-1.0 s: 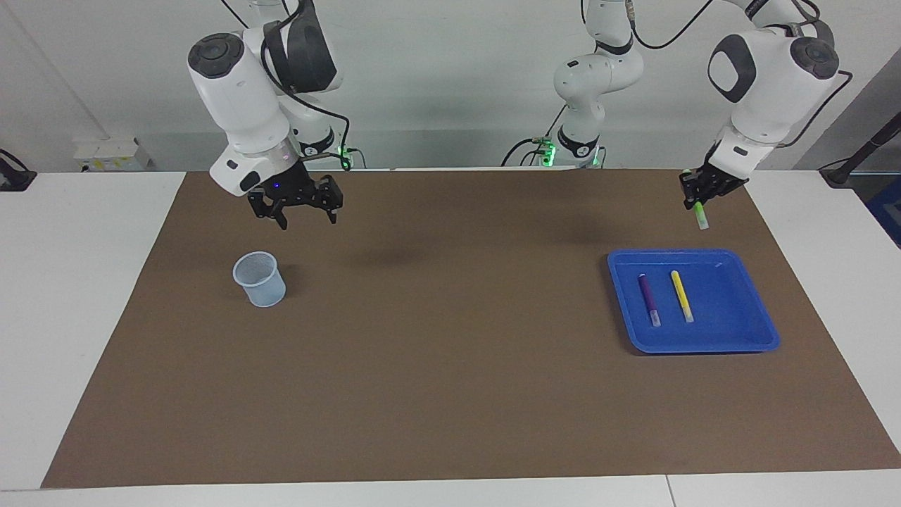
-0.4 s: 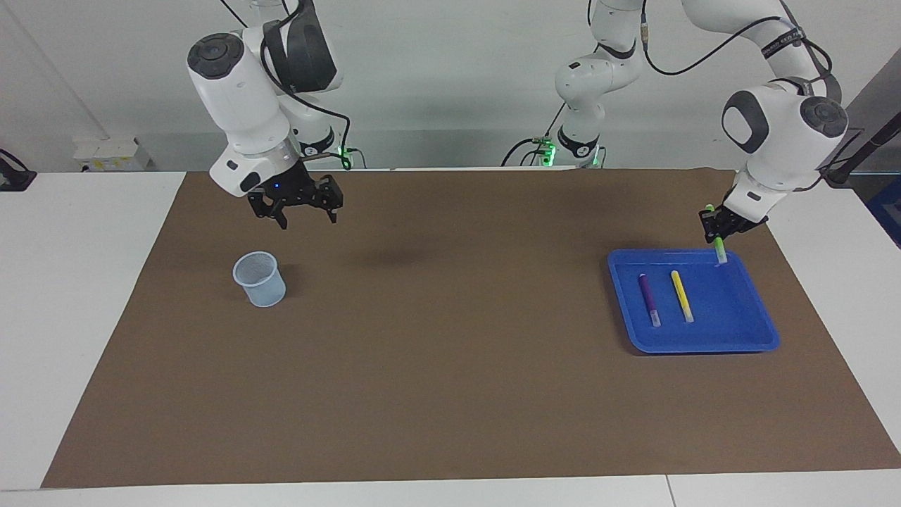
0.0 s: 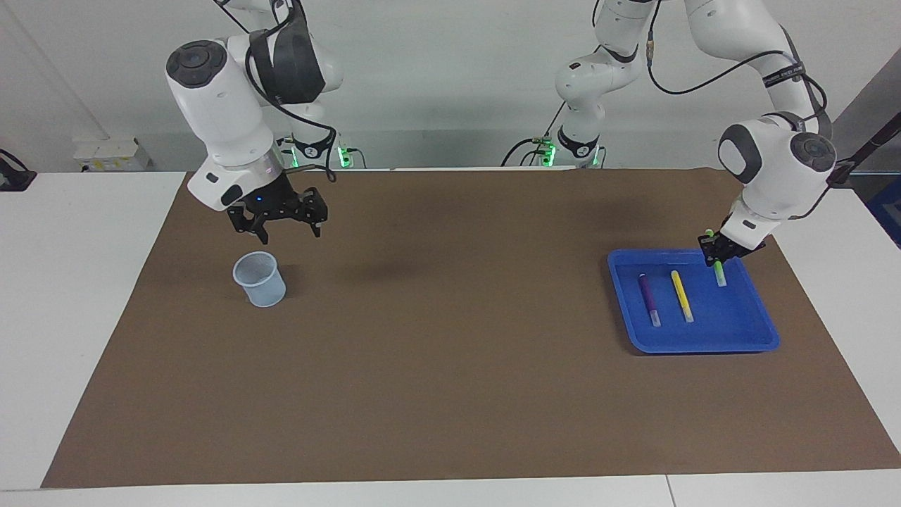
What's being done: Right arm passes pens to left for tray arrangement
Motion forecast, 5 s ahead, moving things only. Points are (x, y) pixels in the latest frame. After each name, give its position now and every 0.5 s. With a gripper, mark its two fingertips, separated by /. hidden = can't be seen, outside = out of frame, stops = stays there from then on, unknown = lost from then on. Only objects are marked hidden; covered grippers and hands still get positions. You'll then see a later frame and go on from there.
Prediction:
green pen: (717, 259) (712, 281) (716, 290) (720, 293) stops
robot's left gripper: (710, 265)/(717, 265) (706, 288)/(713, 288) (712, 295)/(720, 295) (704, 299)/(730, 298) (699, 298)/(739, 297) (711, 293)/(751, 292) (721, 276)/(765, 273) (704, 253)/(751, 247) (692, 223)/(738, 218) (657, 197)/(705, 191) (671, 197)/(715, 190)
robot's right gripper: (268, 240)/(316, 234) (262, 236)/(310, 231) (263, 236)/(311, 230) (262, 236)/(310, 231) (259, 229)/(307, 223) (257, 221)/(306, 216) (250, 221)/(298, 217) (226, 208)/(277, 206) stops

